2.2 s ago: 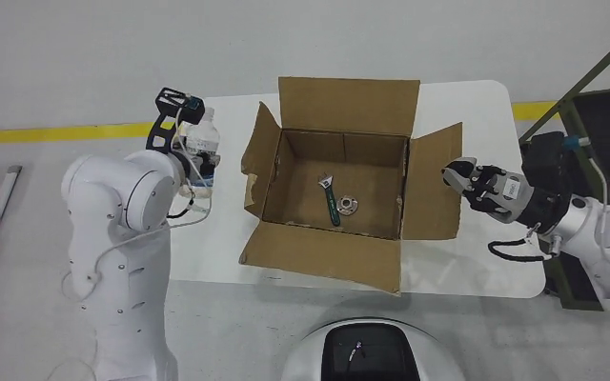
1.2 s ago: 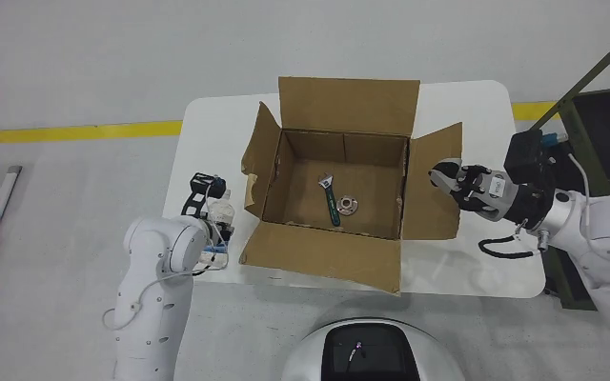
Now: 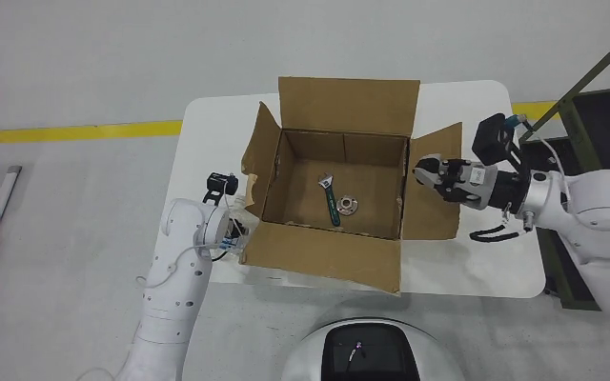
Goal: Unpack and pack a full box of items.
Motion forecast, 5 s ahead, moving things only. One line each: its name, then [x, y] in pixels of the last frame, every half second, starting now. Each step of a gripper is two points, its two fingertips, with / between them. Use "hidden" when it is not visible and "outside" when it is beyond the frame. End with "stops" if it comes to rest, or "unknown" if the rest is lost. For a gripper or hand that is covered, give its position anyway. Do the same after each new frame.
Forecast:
robot's left gripper: [200, 220]/[250, 233] [199, 218]/[250, 231] [208, 207]/[259, 220] [240, 209]/[287, 227] [216, 216]/[266, 231] [208, 218]/[258, 230] stops
robot's right gripper: [412, 171]/[412, 170] [372, 182]/[372, 182] [366, 187]/[367, 187] [365, 182]/[365, 181] [373, 196]/[373, 196] [362, 199]/[363, 199] [354, 184]/[354, 184] [349, 183]/[350, 182] stops

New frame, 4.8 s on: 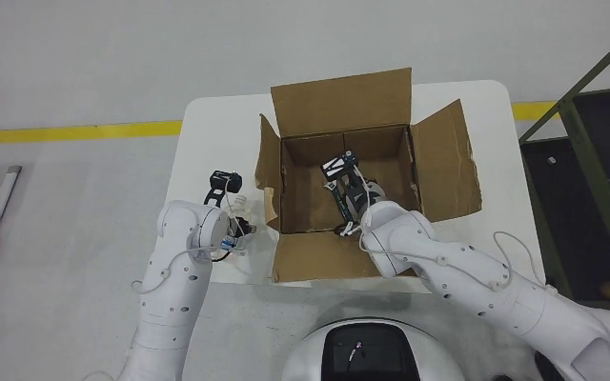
green-handled adjustable wrench: [339, 200] [339, 200] hidden hidden hidden hidden hidden hidden [359, 146] [394, 111] [486, 116]
robot's right gripper: [350, 179]/[351, 179] [343, 182]/[343, 182] [332, 186]/[349, 176] [328, 192]/[345, 182] [327, 194]/[343, 185] [334, 191]/[336, 189] [329, 176]/[330, 175] [332, 148]/[333, 147] [357, 137]/[358, 136] [377, 104]/[379, 103] [500, 88]/[502, 88]

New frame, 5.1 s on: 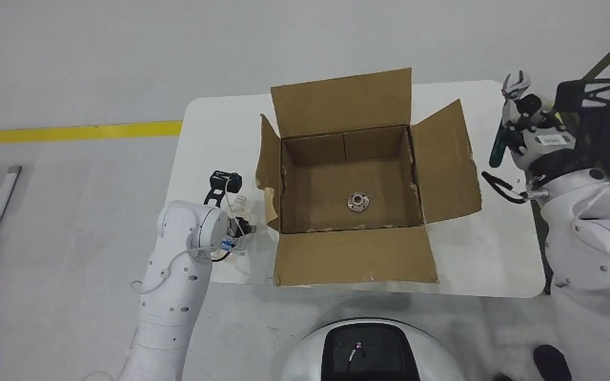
green-handled adjustable wrench: [507, 119] [498, 210] [462, 230] [455, 234] [455, 234] [455, 234] hidden hidden [455, 234] stops
robot's right gripper: [512, 104]/[514, 104] [501, 196]/[502, 196] [465, 213]/[466, 213] [452, 218]/[465, 217] [493, 176]/[518, 177] [484, 89]/[485, 89] [368, 162]/[368, 162] [365, 170]/[365, 170] [343, 195]/[358, 179] [349, 203]/[363, 189] [349, 208]/[364, 193]

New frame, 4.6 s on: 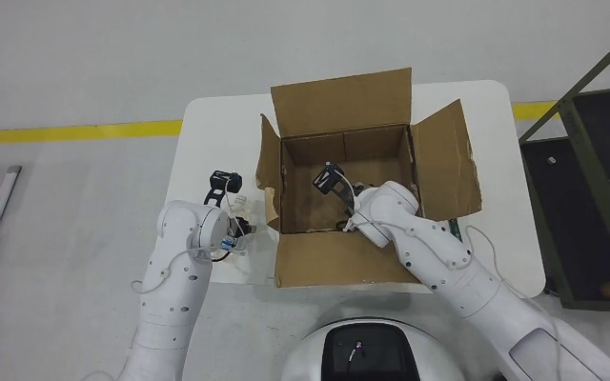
round metal flange: hidden hidden hidden [376, 154] [480, 128] [502, 211] [490, 229] stops
robot's right gripper: [349, 205]/[363, 190] [349, 208]/[362, 194] [352, 204]/[359, 196] [357, 148]/[368, 142] [501, 114]/[519, 113] [497, 215]/[512, 215] [485, 227]/[499, 227] [477, 215]/[508, 212] [514, 162]/[515, 162] [516, 144]/[517, 144] [517, 144]/[518, 144]

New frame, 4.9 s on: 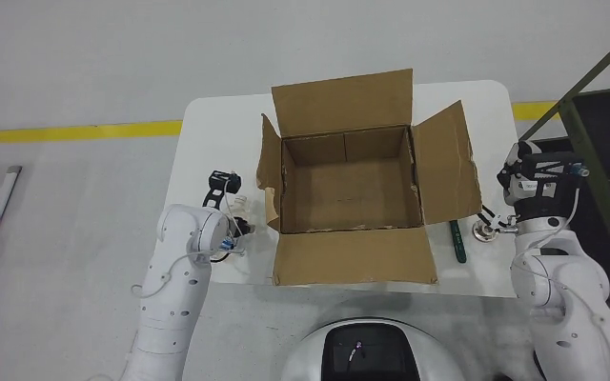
clear plastic bottle: [234, 226] [233, 226] [232, 226] [230, 211] [224, 171] [219, 132] [234, 90] [314, 111] [338, 137] [345, 160] [350, 175]
robot's left gripper: [207, 217]/[257, 229] [203, 219]/[252, 234] [202, 227]/[249, 239] [218, 229]/[241, 234] [188, 164]/[217, 166] [208, 125]/[238, 130] [212, 105]/[244, 112] [311, 120]/[343, 129] [317, 127]/[349, 136] [330, 166]/[360, 175] [334, 178]/[364, 185]

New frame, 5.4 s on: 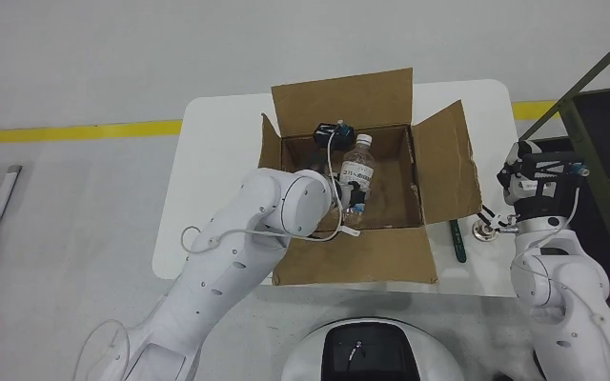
clear plastic bottle: [355, 181] [328, 179] [322, 185] [326, 192] [341, 197] stops
robot's left gripper: [340, 187]/[369, 194] [313, 186]/[340, 186] [311, 190]/[338, 190] [306, 199]/[341, 200] [304, 189]/[361, 190] [289, 174]/[350, 169] [284, 176]/[345, 172] [284, 176]/[345, 172] [270, 151]/[332, 140] [225, 141]/[285, 119] [210, 154]/[266, 127]
robot's right gripper: [517, 144]/[518, 144] [517, 144]/[518, 144] [517, 144]/[518, 144] [517, 144]/[518, 144] [521, 144]/[521, 144] [512, 168]/[512, 168] [510, 184]/[511, 183] [491, 208]/[492, 208] [479, 234]/[480, 234] [466, 237]/[474, 236] [445, 237]/[506, 233]

